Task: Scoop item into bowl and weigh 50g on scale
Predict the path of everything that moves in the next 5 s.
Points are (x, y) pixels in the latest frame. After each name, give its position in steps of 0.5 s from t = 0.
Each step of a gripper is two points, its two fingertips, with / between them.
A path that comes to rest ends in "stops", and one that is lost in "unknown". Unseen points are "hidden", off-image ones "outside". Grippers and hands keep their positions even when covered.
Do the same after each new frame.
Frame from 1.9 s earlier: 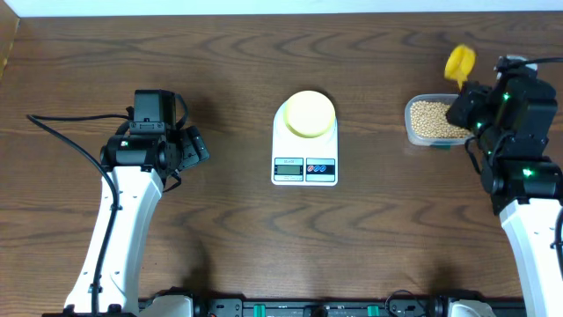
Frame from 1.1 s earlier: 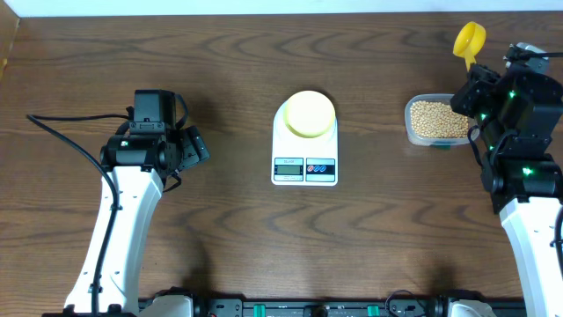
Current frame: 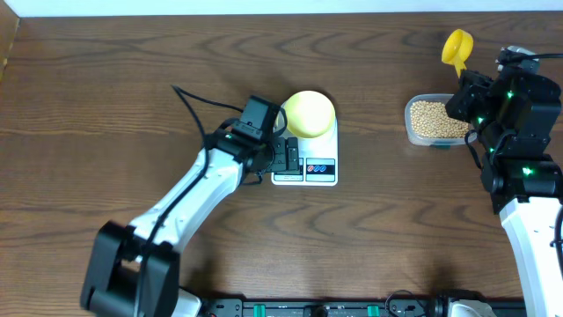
yellow measuring scoop: (458, 52) (457, 57) (456, 57) (456, 58) (456, 59) (455, 60) (455, 62) (454, 63) stops
robot's left gripper: (259, 156)/(296, 155) (266, 163)/(303, 160) (275, 166)/(312, 165) (273, 165)/(310, 164) (274, 166)/(311, 166) (274, 166)/(310, 166) (275, 165)/(311, 165) (274, 166)/(311, 167) stops
robot's right gripper: (465, 75)/(465, 75) (463, 79)/(463, 79) (463, 79)/(463, 79) (463, 79)/(463, 79) (463, 80)/(463, 80) (463, 80)/(463, 80) (462, 82)/(462, 82) (462, 84)/(462, 84) stops

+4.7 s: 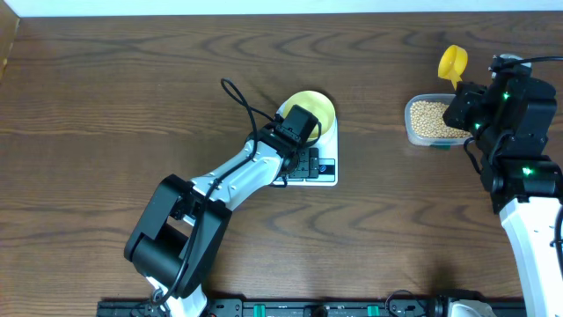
yellow measuring scoop: (453, 67) (453, 67) (453, 67) (453, 67) (453, 67) (453, 68) (452, 70) (452, 70) (452, 70) (457, 63) (461, 51)
robot's left gripper: (274, 167)/(310, 168) (273, 169)/(309, 170) (273, 168)/(310, 170) (273, 168)/(310, 170) (270, 169)/(307, 172) (271, 160)/(309, 161) (221, 148)/(262, 145) (206, 148)/(247, 143) stops
robot's right gripper: (461, 87)/(461, 87) (461, 87)/(461, 87) (461, 87)/(461, 87) (461, 87)/(461, 87) (461, 87)/(461, 87) (460, 87)/(460, 87) (459, 90)/(459, 90) (459, 91)/(459, 91) (457, 92)/(457, 92) (464, 83)/(464, 83) (467, 74)/(467, 74)

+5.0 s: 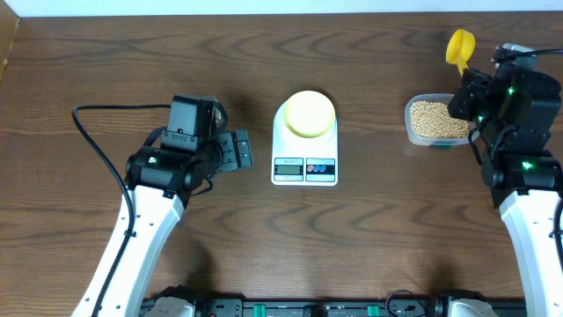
robot's left gripper: (206, 148)/(248, 143) (211, 138)/(252, 132) (264, 160)/(302, 159) (268, 164)/(305, 163) (279, 165)/(316, 166) (275, 163)/(312, 164) (275, 165)/(312, 166) stops

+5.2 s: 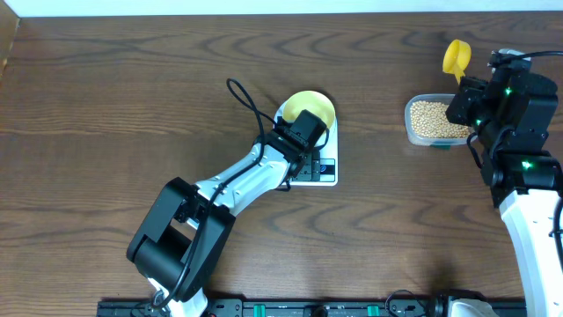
yellow measuring scoop: (457, 62) (457, 62) (457, 62) (457, 63) (450, 78) (442, 94) (441, 92) (441, 91) (442, 89) (442, 83) (442, 82)
robot's left gripper: (272, 167)/(309, 169) (266, 167)/(303, 169) (271, 164)/(309, 166) (236, 147)/(277, 145) (208, 143)/(249, 139) (206, 143)/(248, 138) (206, 143)/(248, 138) (206, 143)/(248, 138) (238, 141)/(276, 136) (268, 168)/(307, 166) (271, 167)/(308, 164)
robot's right gripper: (464, 81)/(464, 81) (464, 82)/(464, 82) (464, 82)/(464, 82) (464, 83)/(464, 83) (459, 97)/(459, 97) (450, 107)/(450, 107) (451, 105)/(451, 105) (451, 105)/(451, 105) (451, 103)/(451, 103) (453, 98)/(453, 98) (453, 98)/(453, 98)

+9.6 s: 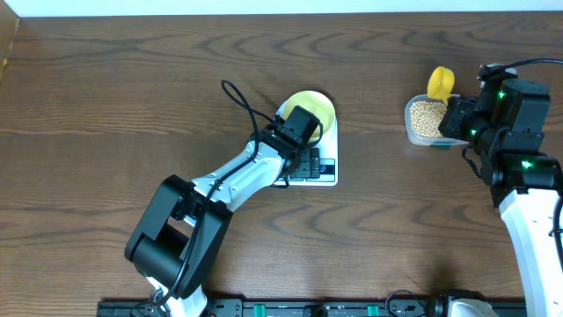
robot's left gripper: (276, 166)/(313, 167) (276, 166)/(313, 167) (275, 164)/(312, 166) (274, 164)/(311, 166) (274, 165)/(311, 167) (274, 164)/(310, 166) (269, 168)/(306, 170) (255, 156)/(295, 156) (201, 149)/(241, 143) stops

